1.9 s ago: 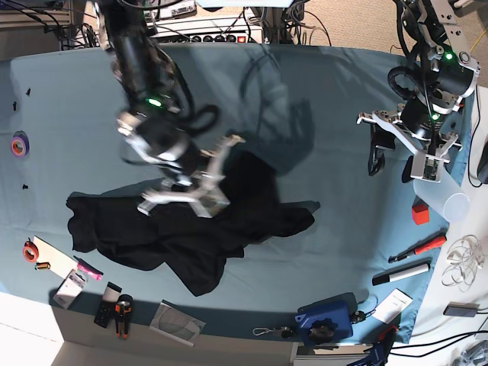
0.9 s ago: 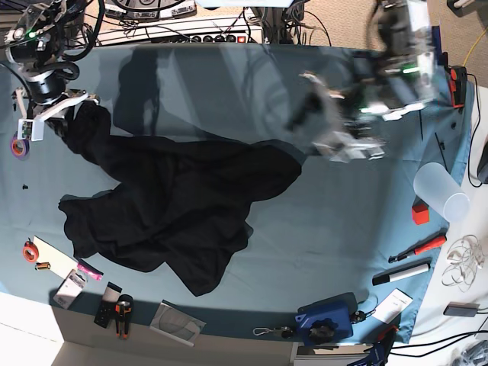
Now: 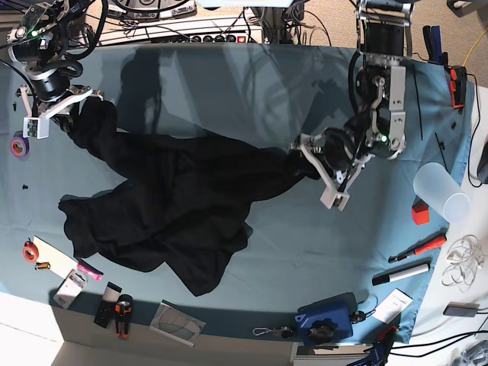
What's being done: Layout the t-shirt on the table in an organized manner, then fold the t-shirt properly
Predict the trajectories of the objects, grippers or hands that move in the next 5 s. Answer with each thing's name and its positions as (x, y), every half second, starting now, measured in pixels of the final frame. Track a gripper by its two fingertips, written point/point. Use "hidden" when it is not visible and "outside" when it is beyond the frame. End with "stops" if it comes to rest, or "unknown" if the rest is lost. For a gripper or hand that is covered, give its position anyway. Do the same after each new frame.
black t-shirt: (172, 198) (172, 198) (171, 198) (192, 201) (228, 207) (240, 204) (244, 199) (248, 198) (250, 197) (255, 193) (259, 189)
robot's left gripper: (311, 177)/(291, 174) (313, 186)/(293, 182) (292, 183)/(273, 177) (293, 172)/(292, 172) (384, 186)/(383, 186) (437, 174)/(436, 174) (396, 176)/(394, 175) (395, 176)/(394, 175) (397, 165)/(396, 164) (405, 130)/(403, 130) (403, 131)/(402, 130)
robot's right gripper: (79, 123)/(78, 123) (80, 122)/(79, 122) (83, 123)/(82, 123) (72, 149)/(71, 149) (71, 204)/(70, 204) (91, 206)/(90, 207) (86, 173)/(84, 172) (94, 181)/(93, 181) (92, 185)/(80, 184) (91, 122)/(78, 121) (146, 158)/(131, 162)

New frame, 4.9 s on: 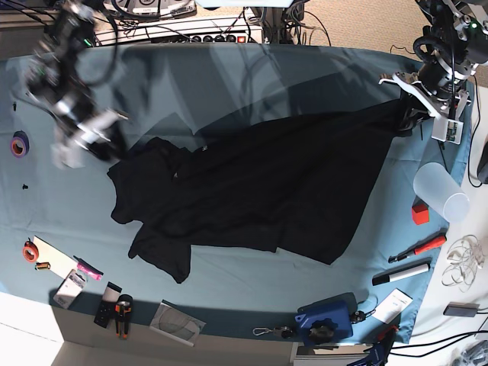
robot's right gripper: (135, 152)/(122, 155) (146, 182)/(132, 185) (98, 164)/(91, 160) (122, 186)/(119, 181) (143, 180)/(142, 180) (112, 192)/(112, 192) (100, 145)/(89, 140) (126, 149)/(114, 146) (152, 164)/(141, 159) (147, 184)/(135, 179) (140, 181)/(139, 180)

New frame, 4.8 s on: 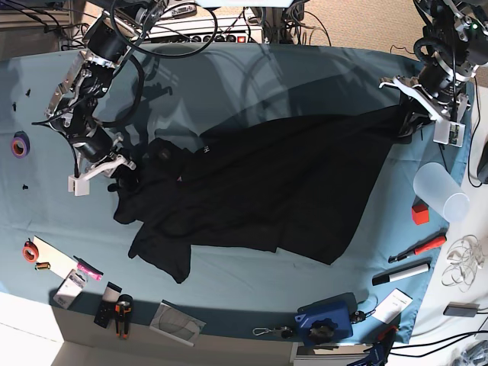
black t-shirt: (259, 189) (261, 187) (253, 184) (246, 170) (229, 193) (210, 256) (191, 319) (168, 293) (205, 233) (220, 187) (224, 156)
robot's left gripper: (403, 137)/(401, 137) (399, 121)/(398, 120) (396, 119)/(395, 119) (384, 106)/(383, 106) (382, 170)/(381, 169) (346, 284)/(345, 284) outside (369, 309)/(368, 309) (364, 192)/(363, 192) (376, 114)/(375, 114) (386, 86)/(386, 85)
robot's right gripper: (140, 181)/(139, 180) (139, 181)/(138, 180) (93, 185)/(92, 184) (81, 131)/(80, 131) (65, 161)/(63, 161) (66, 278)/(65, 278) outside (27, 334)/(25, 334) (85, 196)/(84, 196) (79, 116)/(78, 115) (70, 62)/(69, 62)

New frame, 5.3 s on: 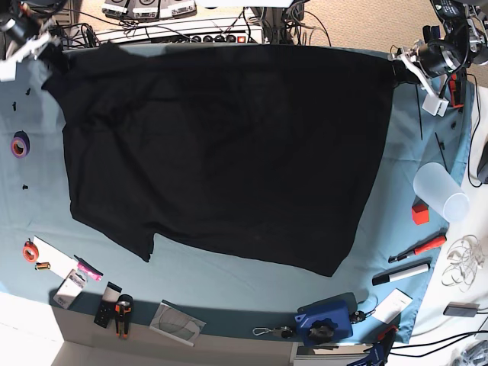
black t-shirt: (225, 147) (222, 168) (222, 183) (218, 186) (218, 186) (217, 187) (215, 186) stops
robot's left gripper: (386, 87)/(385, 87) (392, 128)/(392, 128) (386, 157)/(384, 157) (385, 180)/(384, 180) (380, 188)/(379, 188) (376, 198)/(358, 195) (388, 198)/(364, 195) (434, 134)/(410, 133) (461, 125)/(438, 126) (445, 129)/(421, 127) (388, 162)/(366, 159)
robot's right gripper: (71, 67)/(70, 67) (70, 92)/(69, 92) (83, 127)/(81, 127) (68, 137)/(66, 136) (75, 141)/(74, 140) (79, 140)/(72, 138) (65, 151)/(56, 148) (50, 108)/(44, 103) (82, 108)/(72, 104) (96, 124)/(84, 118) (96, 122)/(84, 117)

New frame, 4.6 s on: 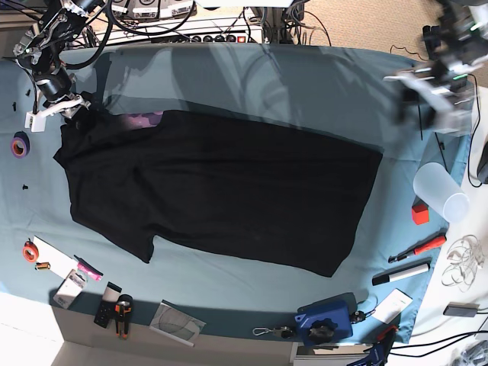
black t-shirt: (213, 185) (213, 185) (212, 181) (212, 177) (212, 168) (214, 141) stops
robot's left gripper: (421, 131)/(398, 127) (391, 163)/(370, 162) (378, 167)/(363, 169) (366, 157)/(364, 158) (379, 131)/(377, 132) (381, 102)/(379, 102) (383, 96)/(378, 96) (399, 93)/(390, 93) (397, 139)/(385, 137) (392, 176)/(378, 174) (415, 176)/(401, 176)
robot's right gripper: (96, 124)/(84, 118) (96, 122)/(84, 117) (95, 121)/(83, 116) (74, 118)/(72, 117) (62, 104)/(60, 103) (67, 76)/(66, 76) (71, 76)/(68, 75) (48, 86)/(43, 84) (20, 112)/(14, 109) (50, 200)/(40, 199) (80, 177)/(74, 177)

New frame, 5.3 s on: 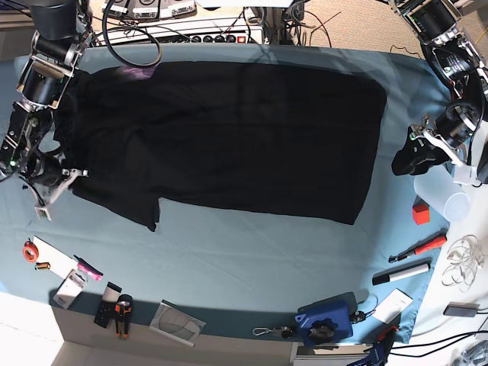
robot's left gripper: (415, 176)/(401, 176) (415, 177)/(401, 177) (416, 177)/(402, 177) (415, 177)/(401, 177) (415, 177)/(402, 177) (415, 177)/(401, 177) (414, 177)/(401, 177) (382, 193)/(365, 189) (368, 229)/(349, 228) (351, 218)/(345, 217) (363, 246)/(362, 246)
robot's right gripper: (85, 179)/(84, 179) (91, 163)/(89, 163) (109, 119)/(96, 127) (79, 173)/(63, 177) (92, 160)/(80, 159) (110, 173)/(107, 173) (107, 219)/(107, 219) (84, 219)/(83, 219) (75, 211)/(74, 211) (75, 211)/(74, 211) (77, 225)/(76, 225)

